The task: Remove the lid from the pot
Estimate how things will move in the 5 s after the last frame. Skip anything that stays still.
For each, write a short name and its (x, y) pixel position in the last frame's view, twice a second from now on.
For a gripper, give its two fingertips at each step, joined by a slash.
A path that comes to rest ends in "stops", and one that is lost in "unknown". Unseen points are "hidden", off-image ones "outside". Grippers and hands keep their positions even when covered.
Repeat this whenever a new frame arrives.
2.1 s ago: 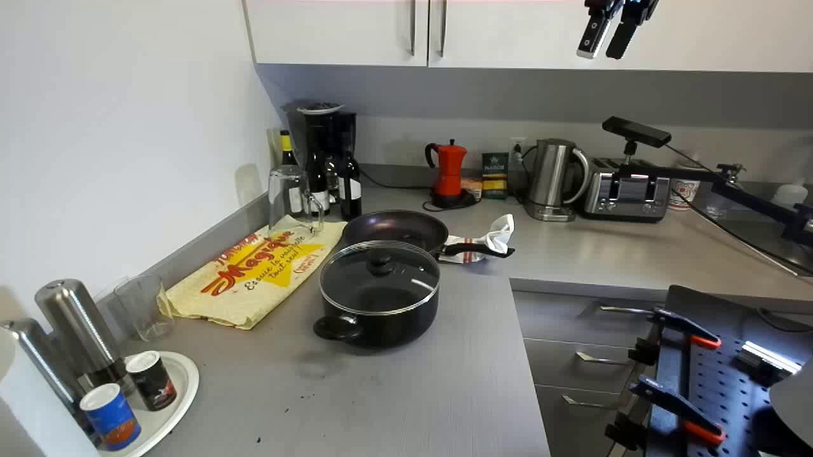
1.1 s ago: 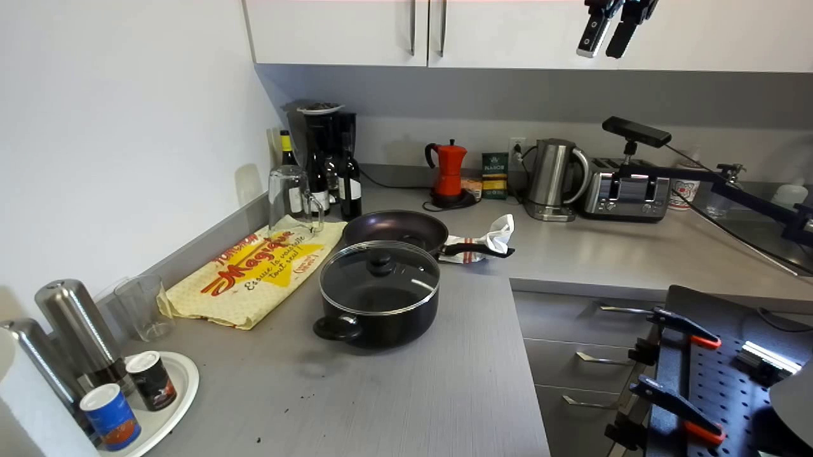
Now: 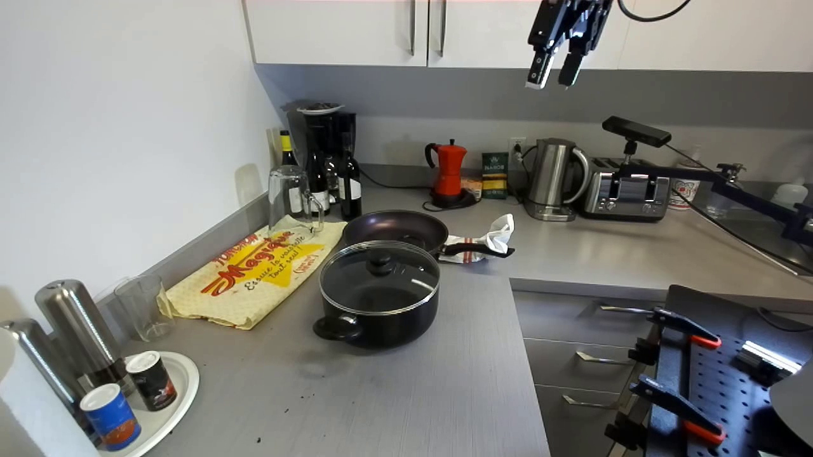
gripper: (563, 83)/(534, 87) (506, 117)/(476, 125) (466, 145)/(435, 155) (446, 167)/(414, 181) (436, 181)/(405, 196) (432, 196)/(402, 214) (425, 209)/(394, 227) (419, 221)/(389, 239) (412, 230)/(382, 248) (404, 235)/(373, 252) (402, 241)/(372, 259)

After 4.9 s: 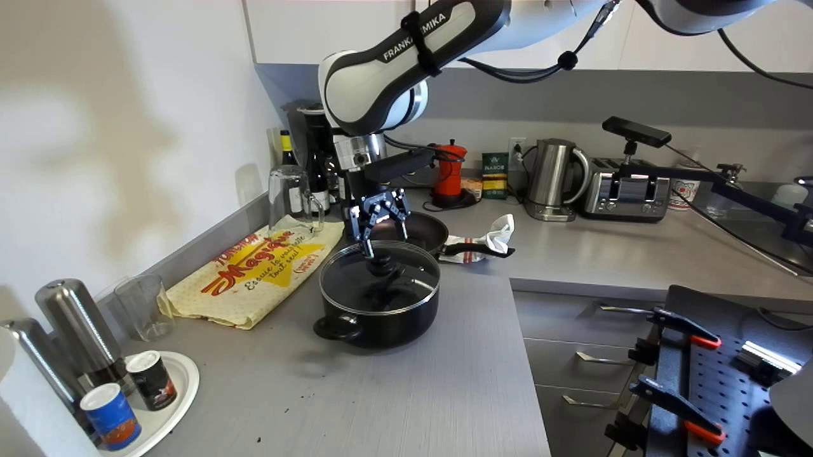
glass pot lid with black knob: (380, 277) (380, 277) (380, 277) (379, 277) (366, 265) (361, 259) (384, 307) (413, 368) (437, 416) (452, 444) (452, 454)
gripper: (402, 240)/(372, 258) (401, 243)/(371, 261) (394, 252)/(375, 264) (392, 254)/(376, 263) (378, 240)/(362, 250) (373, 226)/(356, 236) (386, 248)/(370, 262) (419, 309)/(408, 334) (444, 366)/(438, 399) (456, 399)/(452, 434) (456, 417)/(453, 451)

